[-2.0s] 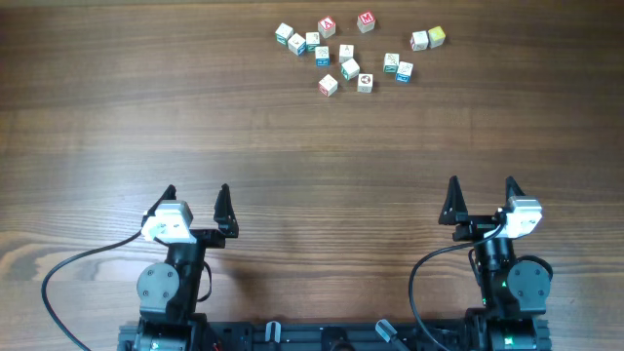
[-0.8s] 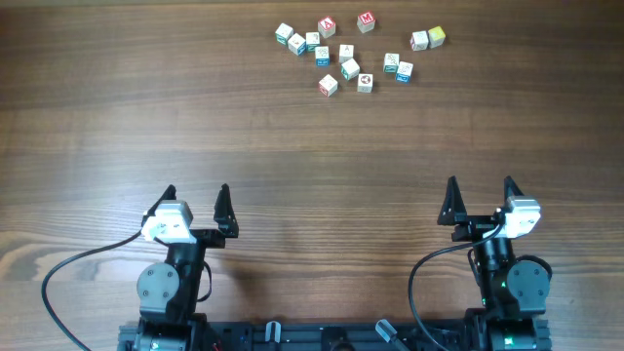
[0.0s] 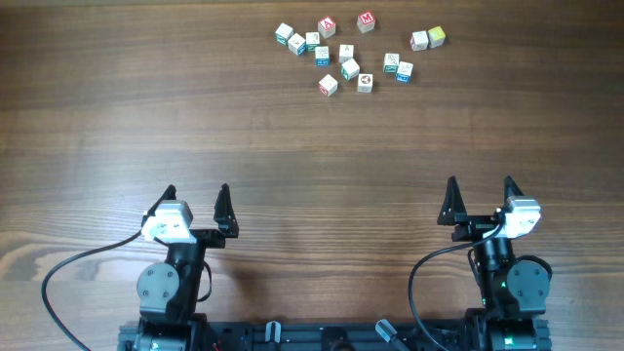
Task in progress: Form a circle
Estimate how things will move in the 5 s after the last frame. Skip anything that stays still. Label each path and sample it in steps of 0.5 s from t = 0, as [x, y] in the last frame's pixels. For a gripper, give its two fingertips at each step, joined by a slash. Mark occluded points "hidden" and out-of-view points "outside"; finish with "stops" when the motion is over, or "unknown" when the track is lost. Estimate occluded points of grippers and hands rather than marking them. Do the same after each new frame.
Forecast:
robot's left gripper: [173, 185]/[224, 184] [173, 185]/[224, 184] [178, 181]/[229, 184] [191, 153]/[246, 168] [216, 104]/[266, 120] [219, 88]/[264, 89] [270, 40]/[317, 30] [302, 34]/[344, 27] [296, 56]/[337, 50] [276, 3]/outside [321, 41]/[364, 39]

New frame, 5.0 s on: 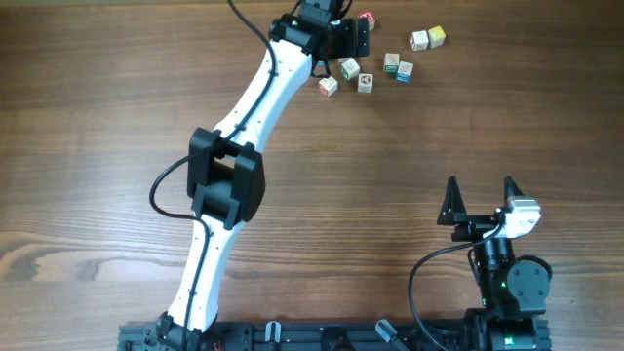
white block with blue side: [322, 57] hidden hidden [322, 57] [322, 57] hidden hidden hidden [309, 98] [311, 112] [312, 127]
robot's left gripper: [321, 41]/[364, 39] [304, 52]/[344, 50] [305, 54]/[344, 52] [286, 48]/[325, 40] [300, 57]/[339, 50] [310, 56]/[330, 52] [312, 59]/[325, 57] [309, 48]/[321, 47] [302, 76]/[313, 76] [307, 122]/[317, 122] [308, 118]/[322, 118]

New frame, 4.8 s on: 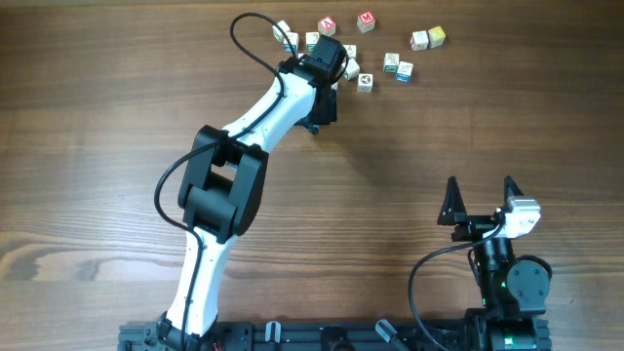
robot's left gripper: [309, 118]/[321, 118] [308, 126]/[329, 125] [315, 128]/[327, 128] [312, 133]/[323, 133] [312, 133]/[323, 134] [312, 133]/[323, 133] [312, 133]/[323, 134] [309, 134]/[325, 135] [308, 133]/[327, 134] [305, 129]/[333, 131] [289, 95]/[336, 95]

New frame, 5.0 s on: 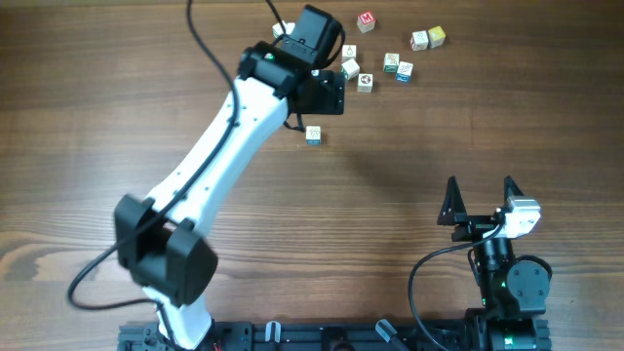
robot's left gripper: [289, 95]/[336, 95] [247, 113]/[302, 116] [266, 69]/[322, 73] [152, 119]/[205, 91] [159, 157]/[211, 128] stops
robot's right gripper: [452, 178]/[504, 177] [452, 178]/[504, 177] [452, 178]/[504, 177] [460, 173]/[488, 182] [445, 160]/[485, 162] [442, 107]/[489, 115] [426, 97]/[463, 118] [389, 42]/[431, 67] [327, 27]/[363, 50] [328, 46]/[354, 77] [337, 51]/[359, 79]

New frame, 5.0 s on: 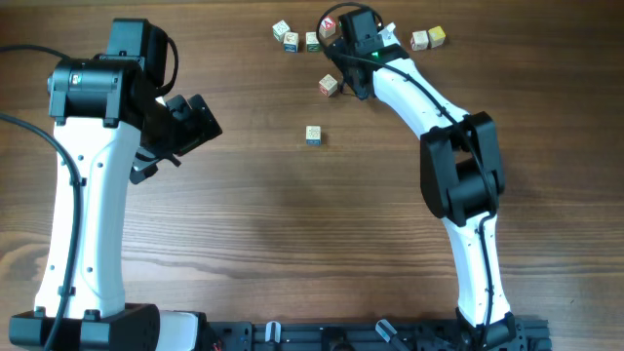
white block with green side: hidden hidden hidden hidden [354, 73] hidden hidden hidden hidden hidden [335, 137]
robot's right gripper: [337, 51]/[359, 79] [340, 61]/[359, 81] [344, 68]/[357, 77] [356, 59]/[373, 64] [339, 67]/[366, 74] [342, 69]/[358, 74] [351, 75]/[363, 77] [363, 80]/[376, 82] [356, 124]/[368, 126] [338, 129]/[349, 131] [331, 129]/[345, 132]

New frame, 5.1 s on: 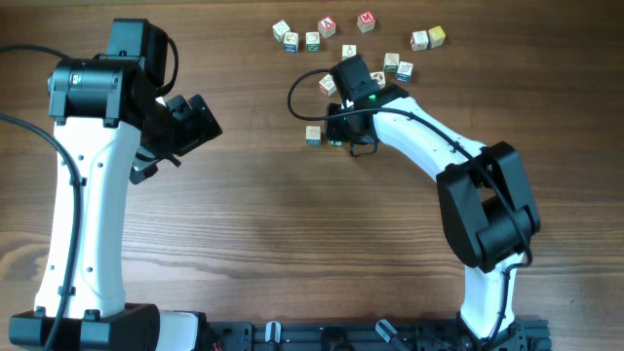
robot's right gripper: [331, 130]/[346, 132] [330, 129]/[346, 132] [333, 131]/[344, 133] [332, 128]/[343, 130] [329, 129]/[340, 131] [327, 129]/[341, 131] [325, 126]/[341, 129] [345, 89]/[371, 97] [381, 15]/[412, 24] [391, 41]/[417, 51] [396, 66]/[421, 74]

